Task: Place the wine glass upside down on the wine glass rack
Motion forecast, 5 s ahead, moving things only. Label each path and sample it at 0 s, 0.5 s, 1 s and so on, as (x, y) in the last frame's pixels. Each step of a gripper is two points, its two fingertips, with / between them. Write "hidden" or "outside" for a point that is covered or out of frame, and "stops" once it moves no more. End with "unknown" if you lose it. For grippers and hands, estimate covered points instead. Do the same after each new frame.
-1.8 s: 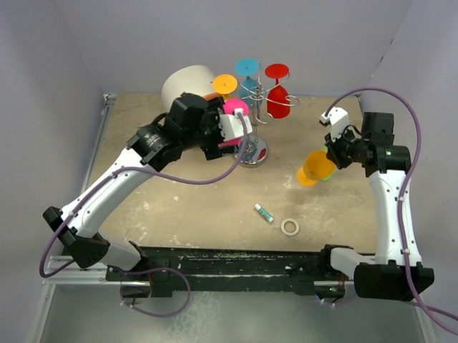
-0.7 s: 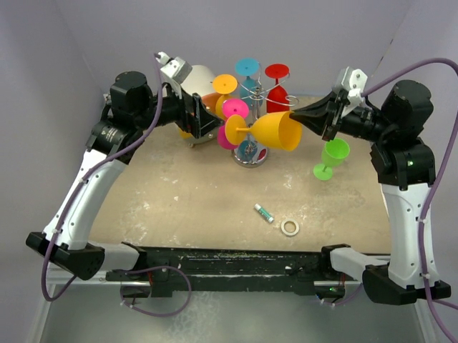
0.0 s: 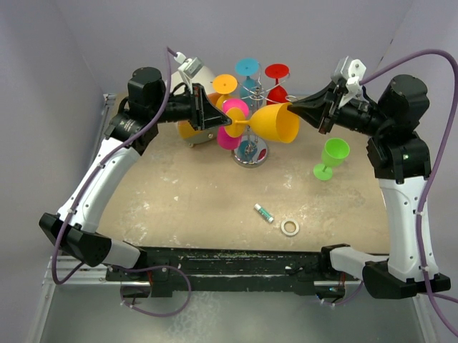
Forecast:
orange plastic wine glass: (267, 123) (262, 128) (251, 115) (265, 122) (289, 140) (286, 127) (273, 124) (264, 124) (263, 124) (264, 129) (266, 137)
robot's left gripper: (231, 119)/(231, 120) (228, 114)/(228, 114) (206, 88)/(206, 88) (247, 93)/(247, 93) (287, 117)/(287, 117) (284, 104)/(284, 104) (274, 104)/(274, 104) (264, 105)/(264, 105) (262, 105)/(262, 105) (264, 112)/(264, 112) (270, 117)/(270, 117)
robot's right gripper: (289, 104)/(289, 104) (286, 117)/(295, 99) (298, 128)/(315, 103) (340, 95)/(369, 83) (350, 93)/(380, 84) (348, 93)/(378, 84) (347, 94)/(377, 85) (344, 98)/(373, 88) (342, 99)/(371, 89) stops

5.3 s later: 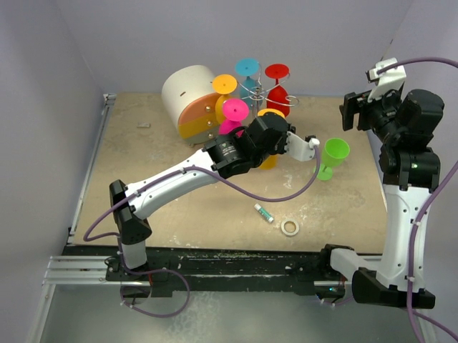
green plastic wine glass: (332, 157) (332, 157) (332, 157) (332, 157) (332, 157) (341, 140) (352, 105) (321, 95) (301, 97) (295, 100) (277, 94)
robot's left gripper: (273, 121)/(273, 122) (274, 119)/(273, 129) (275, 121)/(274, 148) (273, 117)/(275, 149) (273, 117)/(275, 149) (269, 112)/(274, 144) (251, 79)/(271, 108) (246, 82)/(269, 99) (245, 93)/(263, 100) (256, 100)/(260, 101) (253, 96)/(253, 96)
robot's right gripper: (342, 105)/(370, 96) (342, 114)/(369, 106) (346, 133)/(369, 128) (347, 142)/(363, 140) (345, 148)/(349, 147) (349, 144)/(349, 144) (376, 99)/(376, 99) (351, 80)/(351, 80) (315, 85)/(315, 85) (312, 86)/(312, 86) (307, 93)/(314, 85)

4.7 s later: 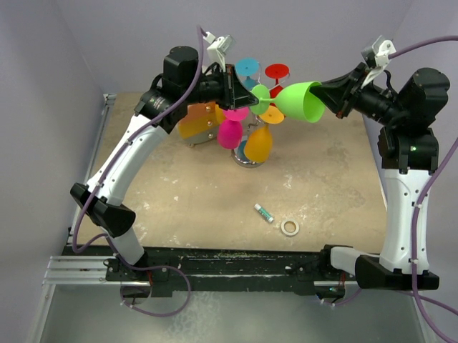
green plastic wine glass: (292, 101) (267, 88) (262, 71) (298, 98) (312, 112) (314, 104) (307, 101) (299, 100) (294, 104) (290, 106) (287, 110)
robot's left gripper: (258, 100)/(258, 100) (229, 80)/(229, 80) (220, 56)/(220, 56) (272, 73)/(272, 73) (303, 88)/(303, 88) (315, 88)/(315, 88) (302, 82)/(302, 82) (295, 83)/(295, 83) (291, 86)/(291, 86) (287, 87)/(287, 87) (283, 91)/(283, 91)
robot's right gripper: (312, 86)/(312, 86) (304, 102)/(320, 85) (332, 97)/(356, 89) (341, 118)/(362, 115) (350, 118)/(372, 117) (350, 117)/(372, 116) (349, 117)/(371, 116) stops

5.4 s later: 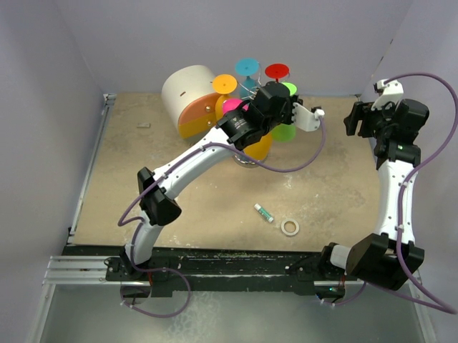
green plastic wine glass: (283, 114) (288, 118) (290, 119) (288, 122) (290, 124) (290, 124) (289, 119) (287, 118) stops
robot's left gripper: (283, 94)/(283, 94) (289, 98)/(289, 98) (291, 98)/(291, 98) (294, 99)/(294, 101) (298, 99)/(297, 104) (301, 101)/(300, 109) (301, 99)/(299, 119) (278, 90)/(282, 125) (198, 97)/(212, 128) (133, 116)/(162, 127) (107, 126)/(140, 129)
robot's right gripper: (346, 119)/(367, 117) (346, 119)/(367, 117) (346, 119)/(367, 117) (345, 120)/(367, 117) (345, 120)/(367, 117) (345, 120)/(367, 117) (345, 120)/(366, 117) (343, 122)/(364, 119) (347, 124)/(370, 120) (336, 132)/(362, 128) (340, 132)/(370, 130)

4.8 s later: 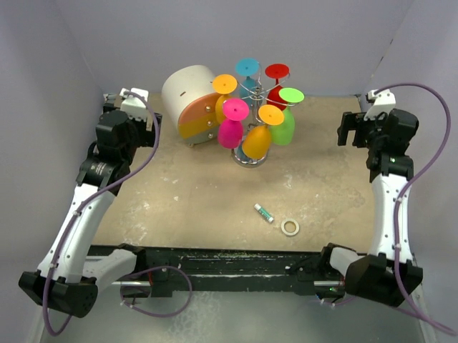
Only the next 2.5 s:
robot's left gripper: (123, 120)/(154, 126) (110, 129)/(143, 134) (111, 132)/(144, 138) (104, 134)/(137, 140) stops
robot's right gripper: (339, 129)/(368, 127) (340, 136)/(371, 133) (343, 139)/(376, 134) (343, 143)/(376, 138) (344, 147)/(377, 141) (344, 147)/(377, 141)

